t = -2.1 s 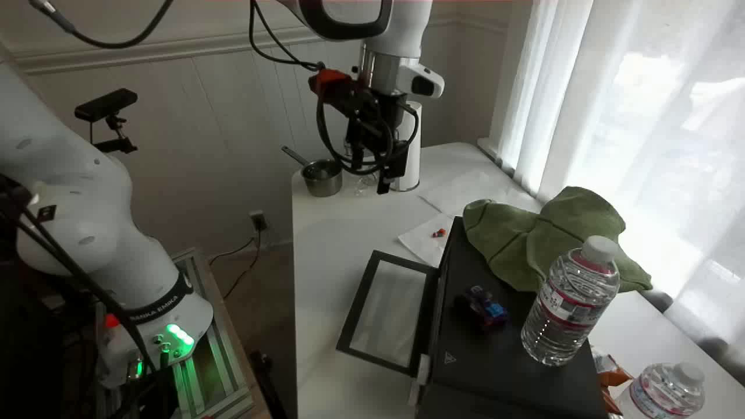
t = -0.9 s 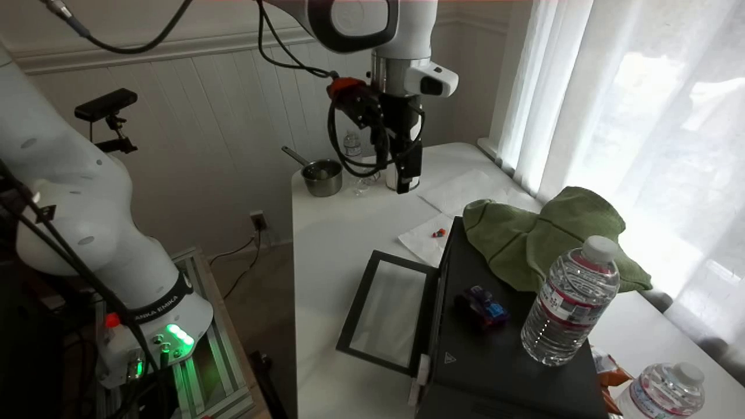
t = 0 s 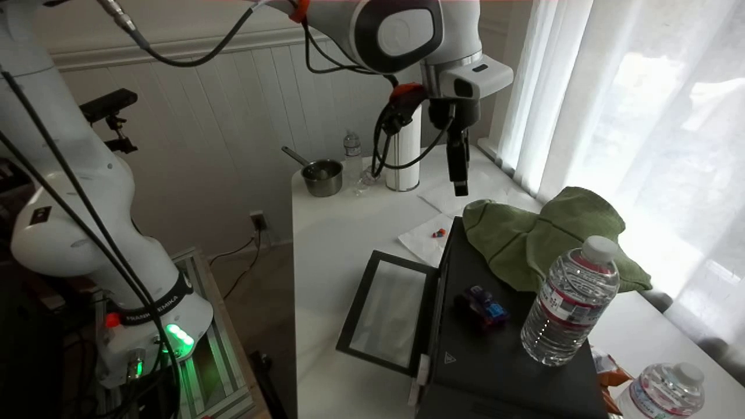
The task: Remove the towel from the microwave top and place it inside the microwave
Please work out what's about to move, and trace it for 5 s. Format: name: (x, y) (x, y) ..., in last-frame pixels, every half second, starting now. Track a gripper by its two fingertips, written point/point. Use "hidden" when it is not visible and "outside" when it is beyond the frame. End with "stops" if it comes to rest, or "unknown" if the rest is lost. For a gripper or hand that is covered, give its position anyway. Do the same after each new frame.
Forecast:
green towel: (549, 240) (549, 240) (554, 244) (558, 248) (547, 232) (535, 215) (493, 216) (425, 232) (357, 248) (349, 265) (378, 276)
gripper: (461, 194)/(462, 170) (504, 213)/(510, 187) (526, 237)/(530, 210) (540, 253)/(542, 235) (536, 244)/(537, 241) (532, 211)/(533, 209) (486, 173)/(488, 170) (420, 165)/(423, 163) (346, 217)/(350, 215) (341, 239)/(345, 237) (369, 254)/(373, 252)

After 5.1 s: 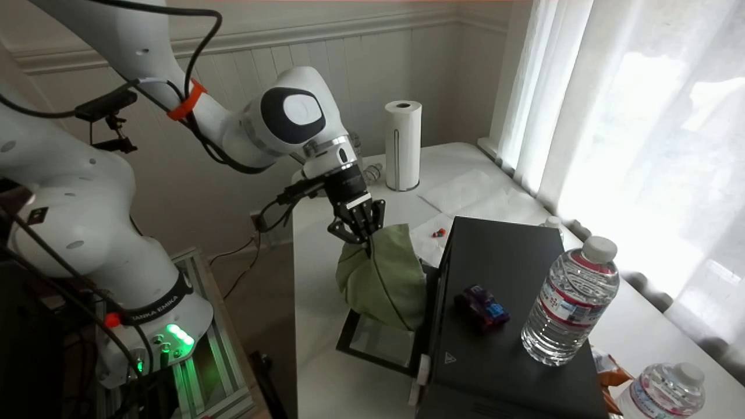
green towel: (382, 277) (403, 287) (411, 292) (417, 293) stops
gripper: (374, 256)/(377, 254) (401, 266)/(404, 264) (418, 274)/(420, 272) (440, 272)/(443, 270) (442, 273)/(444, 271) (461, 277)/(463, 275) (464, 281)/(466, 279) (465, 285)/(467, 282) (461, 293)/(470, 281) (449, 301)/(466, 278) (446, 299)/(462, 274)

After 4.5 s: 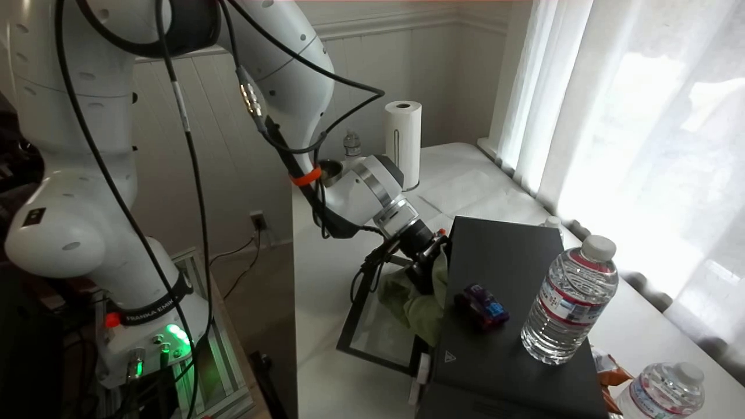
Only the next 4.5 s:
gripper: (449, 301)/(466, 278) (447, 300)/(463, 274) (438, 282)/(452, 255) (434, 269)/(448, 242) (414, 287)/(431, 264) (412, 286)/(430, 266) (394, 261)/(406, 241) (360, 245)/(370, 224) (349, 234)/(360, 212) (348, 236)/(359, 214)

